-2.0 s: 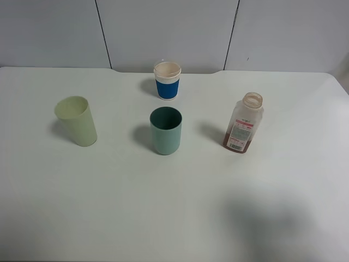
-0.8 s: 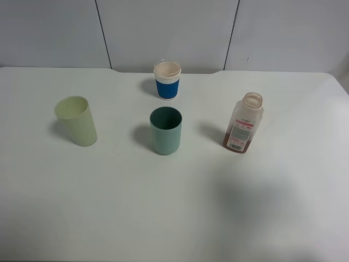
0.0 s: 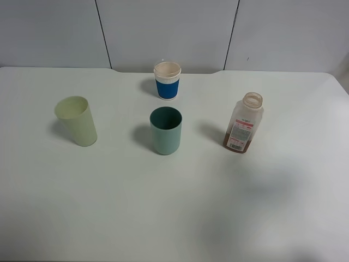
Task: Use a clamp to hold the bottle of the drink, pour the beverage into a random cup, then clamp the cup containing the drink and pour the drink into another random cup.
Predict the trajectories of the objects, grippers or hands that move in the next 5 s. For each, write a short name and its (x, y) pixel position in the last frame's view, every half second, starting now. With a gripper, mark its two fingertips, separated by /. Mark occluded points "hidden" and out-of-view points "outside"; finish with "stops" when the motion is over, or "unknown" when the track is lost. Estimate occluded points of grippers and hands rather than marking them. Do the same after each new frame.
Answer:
black robot gripper: outside outside outside outside outside (325, 146)/(344, 121) (292, 144)/(325, 119) (272, 144)/(309, 116) (258, 146)/(292, 117) (244, 153)/(272, 125) (238, 155)/(263, 126)

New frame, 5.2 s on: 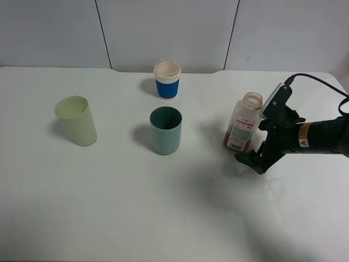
clear plastic drink bottle: (243, 123) (243, 123) (243, 123) (241, 121) (232, 117) (215, 98) (205, 84) (203, 89) (203, 91) (206, 94) (213, 101)
black robot gripper: (235, 156)/(258, 127) (230, 149)/(252, 122) (228, 142)/(247, 119) (231, 133)/(244, 119) (222, 129)/(234, 115) (210, 108)/(221, 97) (200, 93)/(212, 84) (200, 97)/(210, 87) (201, 99)/(210, 88) (206, 101)/(214, 90) (214, 107)/(219, 94)

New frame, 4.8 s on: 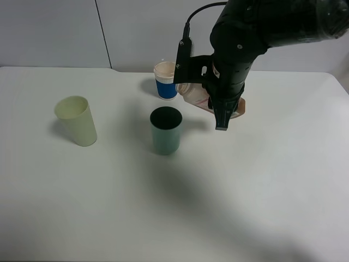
clear plastic drink bottle: (210, 99) (216, 102) (209, 99) (202, 96) (197, 95) (202, 98) (207, 97) (209, 92) (205, 91) (198, 91) (199, 89)
black robot gripper: (211, 106)/(217, 93) (216, 108)/(221, 95) (210, 106)/(215, 93) (204, 104)/(209, 90) (200, 103)/(205, 89) (206, 105)/(209, 90) (210, 103)/(213, 89) (213, 99)/(214, 85) (208, 98)/(210, 84) (201, 98)/(204, 83) (202, 96)/(205, 82)

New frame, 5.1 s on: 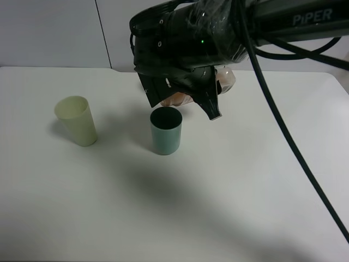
clear plastic drink bottle: (199, 88) (200, 87) (201, 86) (201, 86) (201, 84) (200, 81) (200, 80) (199, 77) (198, 74) (198, 71) (196, 71)
black robot gripper: (202, 96)/(205, 81) (203, 95)/(206, 80) (204, 94)/(206, 79) (204, 93)/(206, 79) (205, 91)/(207, 77) (205, 89)/(206, 74) (204, 87)/(206, 72) (204, 83)/(205, 69) (204, 80)/(204, 66) (203, 77)/(204, 64) (202, 77)/(202, 63)

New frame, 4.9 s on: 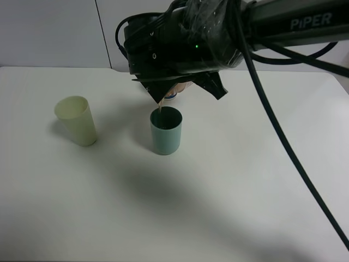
clear plastic drink bottle: (196, 71) (196, 68) (194, 67) (190, 66) (187, 64) (182, 62) (177, 60) (172, 59) (169, 58) (167, 59) (171, 63)
black robot gripper: (202, 77)/(202, 64) (202, 74)/(202, 61) (199, 72)/(200, 59) (196, 71)/(196, 58) (193, 70)/(193, 56) (187, 67)/(188, 54) (182, 65)/(183, 52) (176, 63)/(177, 51) (171, 62)/(174, 50) (170, 63)/(172, 50) (175, 67)/(177, 54)

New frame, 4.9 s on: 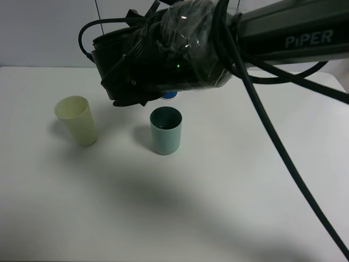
clear plastic drink bottle: (170, 61) (178, 72) (188, 71) (197, 69) (204, 64) (208, 60) (214, 76) (217, 83) (215, 84) (210, 85) (211, 84)
black robot gripper: (173, 65)/(175, 52) (182, 79)/(185, 64) (191, 79)/(196, 66) (198, 79)/(205, 66) (202, 72)/(211, 61) (204, 68)/(216, 58) (209, 84)/(220, 74) (211, 89)/(223, 79) (208, 93)/(220, 82) (201, 95)/(214, 83) (202, 94)/(215, 82)

